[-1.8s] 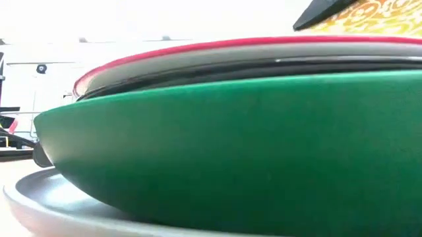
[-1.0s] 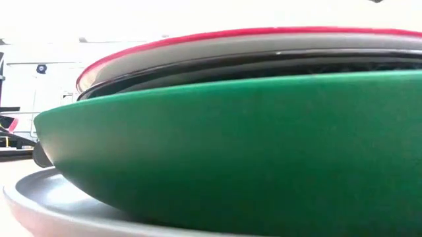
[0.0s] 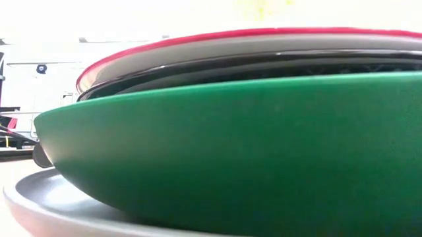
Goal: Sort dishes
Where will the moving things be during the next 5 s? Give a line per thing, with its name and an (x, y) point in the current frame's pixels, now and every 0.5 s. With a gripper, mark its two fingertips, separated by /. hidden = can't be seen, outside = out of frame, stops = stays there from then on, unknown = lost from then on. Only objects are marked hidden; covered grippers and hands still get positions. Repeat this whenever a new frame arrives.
right gripper: outside outside (257, 57)/(262, 59) (258, 73)/(263, 75) (260, 82)/(264, 84) (260, 86)/(266, 87) (260, 82)/(268, 83) (266, 59)/(274, 62) (276, 26)/(282, 31) outside outside

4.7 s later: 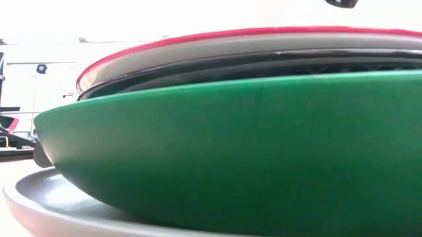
red patterned plate: (277, 68) (277, 68) (277, 68) (277, 68) (290, 69) (307, 68) (293, 63) (271, 57) (253, 36) (234, 10) hidden
brown flower plate with black underside: (277, 90) (277, 90) (277, 90) (277, 90) (285, 92) (289, 93) (286, 91) (281, 89) (280, 87) (280, 84) (280, 83)
left gripper: outside outside outside (101, 72)/(109, 65) (134, 108)/(141, 102) (157, 115)/(165, 108) (151, 81)/(159, 73) (138, 38)/(146, 29) outside outside outside
right gripper: outside outside outside (346, 69)/(369, 94) (335, 69)/(358, 98) (312, 74)/(330, 99) (292, 57)/(306, 74) (274, 33)/(285, 43) outside outside outside

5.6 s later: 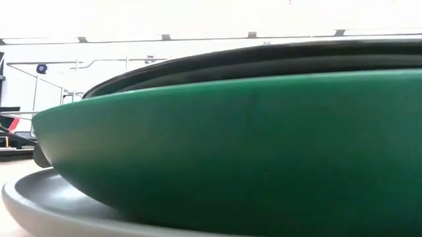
red patterned plate: hidden (250, 7) (251, 25) (253, 49) (255, 63) hidden hidden hidden hidden hidden hidden
right gripper: outside outside outside outside (258, 45)/(263, 46) (257, 57)/(262, 59) (256, 70)/(261, 71) (256, 75)/(261, 76) (256, 75)/(262, 76) (260, 60)/(265, 62) (265, 44)/(268, 47)

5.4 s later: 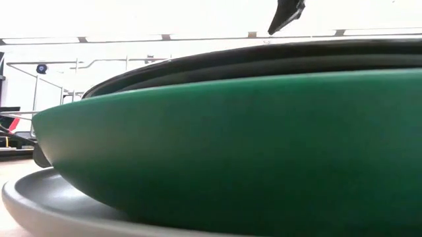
brown flower plate with black underside: (280, 83) (280, 83) (280, 83) (280, 83) (282, 83) (282, 74) (282, 64) (295, 72) (309, 81) (298, 74) (268, 47)
green bowl: (260, 151) (260, 151) (260, 151) (260, 151) (260, 151) (250, 150) (235, 148) (236, 150) stops
left gripper: outside outside outside (80, 64)/(89, 54) (116, 100)/(123, 93) (126, 120)/(134, 113) (131, 125)/(140, 119) (144, 118)/(152, 111) (157, 110)/(165, 103) (165, 105)/(173, 99) outside
right gripper: (268, 32)/(271, 35) outside outside outside outside (399, 82)/(419, 105) outside outside outside (302, 55)/(313, 67) (292, 24)/(302, 32)

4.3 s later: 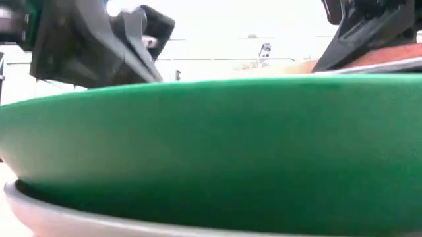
brown flower plate with black underside: (316, 86) (270, 56) (265, 34) (236, 0) (252, 2) (258, 18) (257, 42) (256, 50) (260, 65) (257, 71) (261, 81)
left gripper: (165, 105)/(173, 99) outside outside outside outside outside outside outside outside (158, 3)/(162, 0) (163, 9)/(168, 3)
right gripper: (309, 75)/(320, 91) (292, 24)/(302, 32) outside outside outside outside (256, 13)/(261, 14) (254, 17)/(260, 18) (255, 31)/(261, 32) (253, 37)/(258, 38) (255, 48)/(260, 48)

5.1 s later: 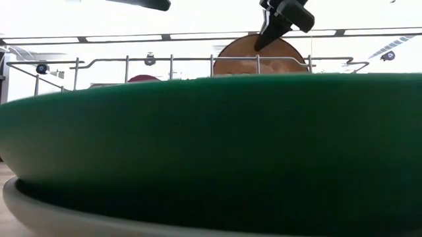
brown flower plate with black underside: (262, 83) (260, 87) (259, 91) (262, 95) stops
green bowl: (237, 153) (237, 153) (237, 153) (237, 153) (237, 153) (237, 153) (237, 153) (237, 153) (237, 153) (239, 153) (246, 152)
gray plate: (231, 209) (231, 209) (231, 209) (231, 209) (231, 209) (231, 209) (231, 209) (231, 209) (231, 209) (232, 209) (240, 207)
left gripper: (164, 11)/(169, 4) (164, 11)/(169, 4) (164, 11)/(169, 4) (165, 11)/(170, 4) (167, 13)/(171, 5) outside outside outside (54, 115)/(62, 111) (56, 123)/(64, 118) (64, 127)/(73, 122)
right gripper: (255, 50)/(260, 50) (254, 54)/(259, 54) (253, 57)/(258, 57) (254, 58)/(261, 57) (255, 47)/(255, 43) (260, 26)/(259, 24) outside outside outside (403, 115)/(416, 129) (375, 111)/(392, 130)

